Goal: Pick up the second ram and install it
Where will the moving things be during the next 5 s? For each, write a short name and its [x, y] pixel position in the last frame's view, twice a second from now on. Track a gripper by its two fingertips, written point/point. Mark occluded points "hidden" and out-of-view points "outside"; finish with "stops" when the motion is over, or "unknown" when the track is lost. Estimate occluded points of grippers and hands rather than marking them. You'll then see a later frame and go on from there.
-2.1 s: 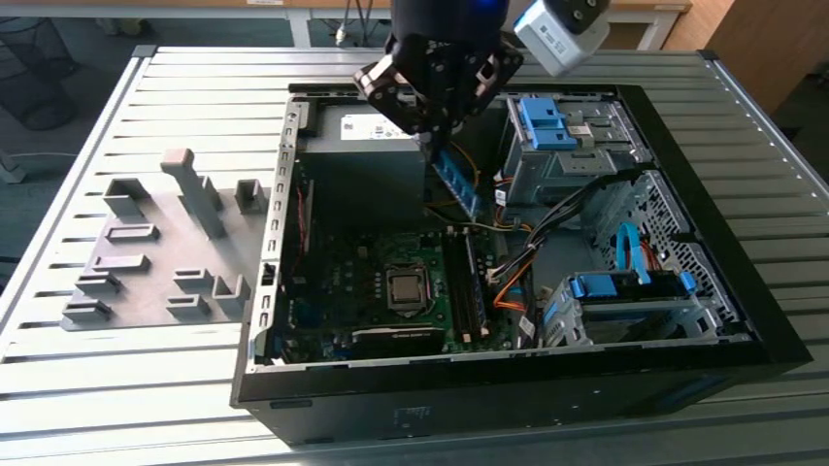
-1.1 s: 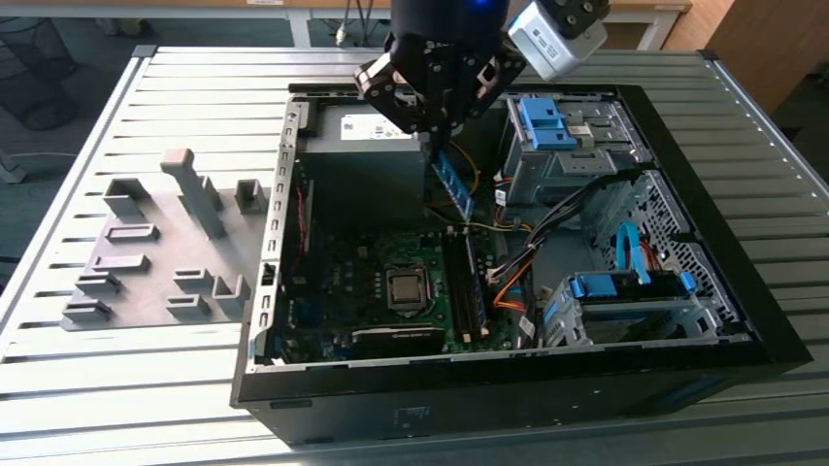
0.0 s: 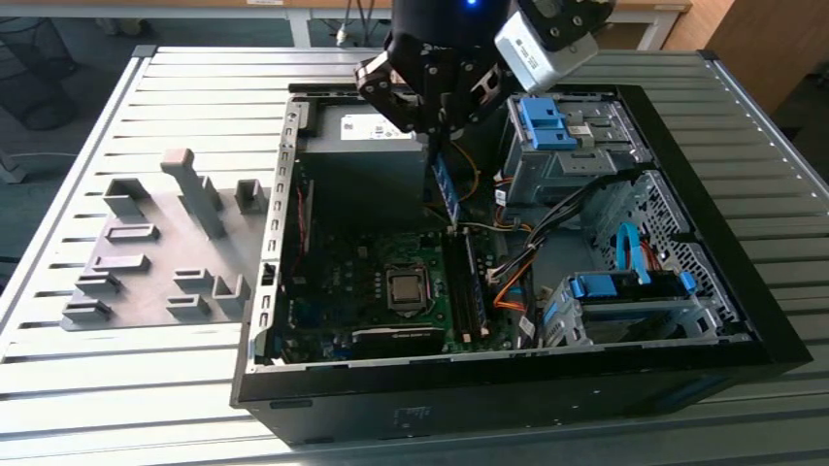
blue RAM stick: [439, 163] [453, 164] [460, 169] [461, 176] [463, 183] [464, 191] [465, 198] [465, 200] stops
gripper: [434, 179]/[429, 179] [448, 179]/[444, 180] [450, 182]/[446, 182] [455, 187]/[451, 187] [459, 193]/[455, 193] [460, 199]/[456, 199] [460, 205]/[456, 205] stops

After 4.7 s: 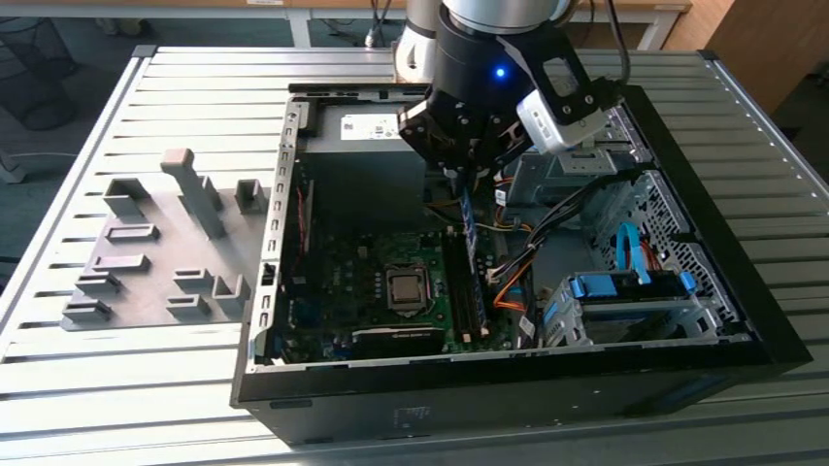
blue RAM stick: [465, 203] [465, 208] [465, 217] [466, 223] [466, 229] [464, 236] [463, 242] [462, 249] [462, 256] [461, 263] [460, 268]
gripper: [460, 209]/[456, 209] [458, 212]/[454, 212] [459, 220]/[455, 220] [460, 227]/[456, 227] [459, 232]/[455, 232] [458, 237]/[454, 237] [457, 242]/[453, 242] [456, 247]/[452, 247] [456, 253]/[452, 253] [455, 260]/[451, 260] [454, 264]/[450, 265]

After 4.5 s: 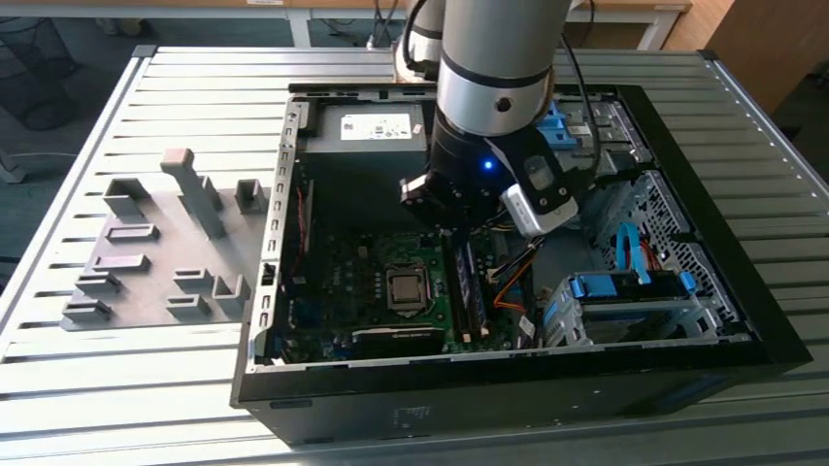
blue RAM stick: [461, 263] [460, 268] [459, 273] [458, 278] [457, 282] [457, 286] stops
gripper: [455, 260]/[451, 260] [454, 264]/[450, 265] [453, 269]/[450, 269] [452, 273]/[449, 273] [452, 277]/[448, 277] [451, 281]/[447, 281] stops

